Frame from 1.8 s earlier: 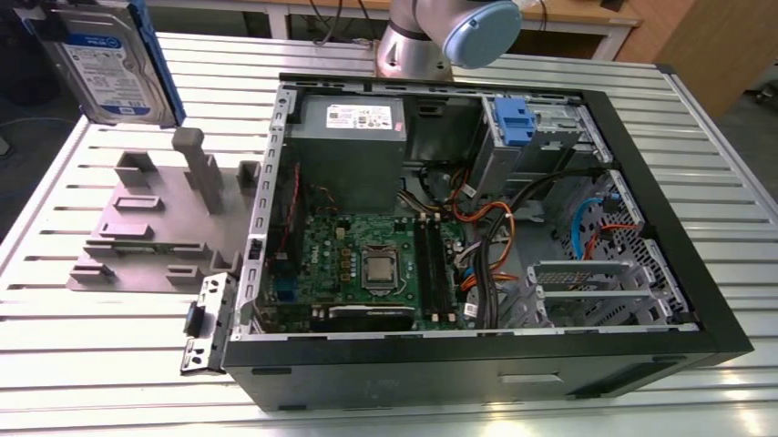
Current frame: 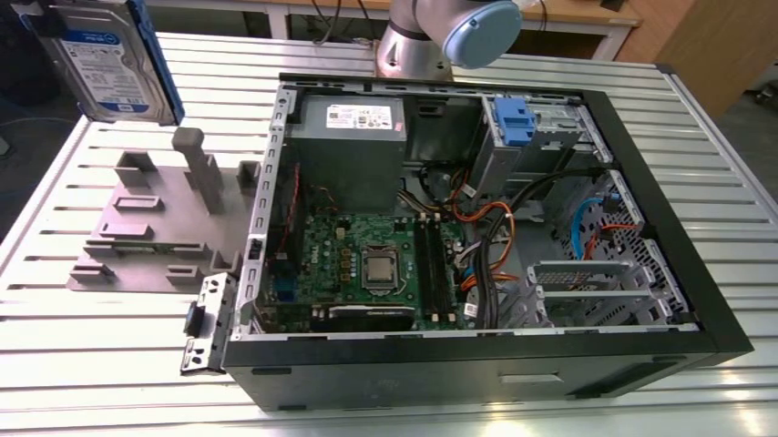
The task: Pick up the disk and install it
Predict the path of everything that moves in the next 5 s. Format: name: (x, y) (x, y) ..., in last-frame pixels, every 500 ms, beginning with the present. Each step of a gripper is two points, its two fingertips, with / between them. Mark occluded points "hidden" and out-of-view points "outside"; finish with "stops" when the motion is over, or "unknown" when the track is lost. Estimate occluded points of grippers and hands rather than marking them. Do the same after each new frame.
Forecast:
gripper: (72, 23)/(58, 37) (71, 22)/(57, 35) (70, 21)/(56, 34) (69, 20)/(56, 33) (69, 18)/(55, 32) (68, 17)/(54, 31) (67, 16)/(53, 30) (66, 14)/(52, 28) (64, 10)/(50, 23) stops

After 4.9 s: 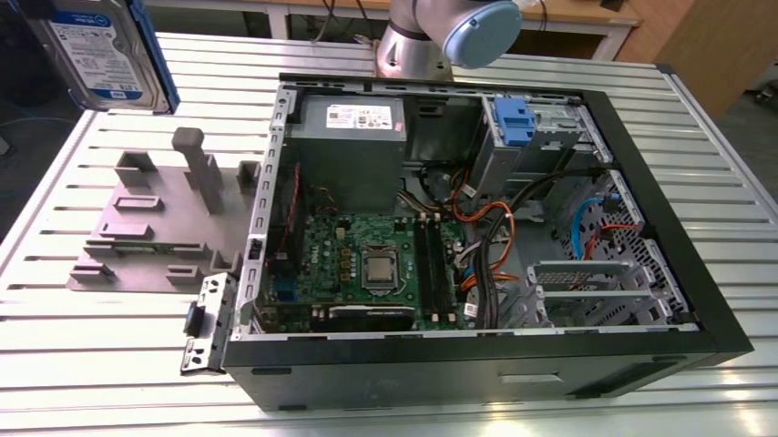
hard disk in blue caddy: (103, 46) (103, 45) (103, 45) (102, 44) (101, 40) (98, 35) (95, 30) (93, 25) (90, 20) (88, 15) (86, 11)
gripper: (61, 5)/(46, 18) (61, 5)/(46, 18) (61, 5)/(47, 18) (61, 5)/(47, 18) outside/(43, 13) outside/(39, 5) outside outside outside outside outside

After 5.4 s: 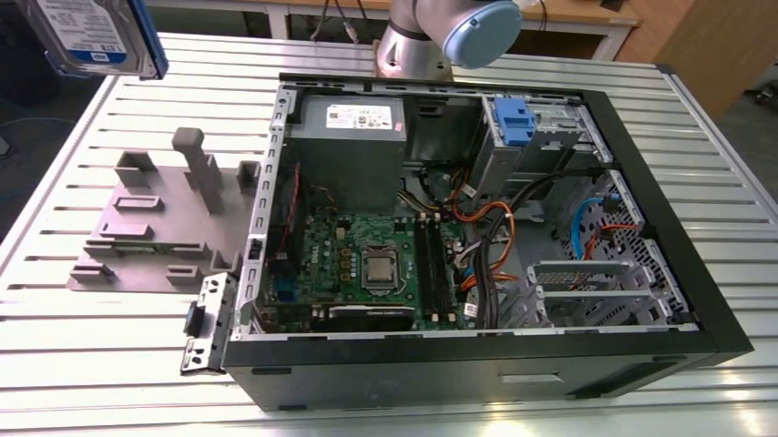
hard disk in blue caddy: (84, 7) (81, 11) (76, 15) (72, 21) (79, 21) (85, 21) (92, 22) (100, 24) (108, 26) (115, 29) (128, 30)

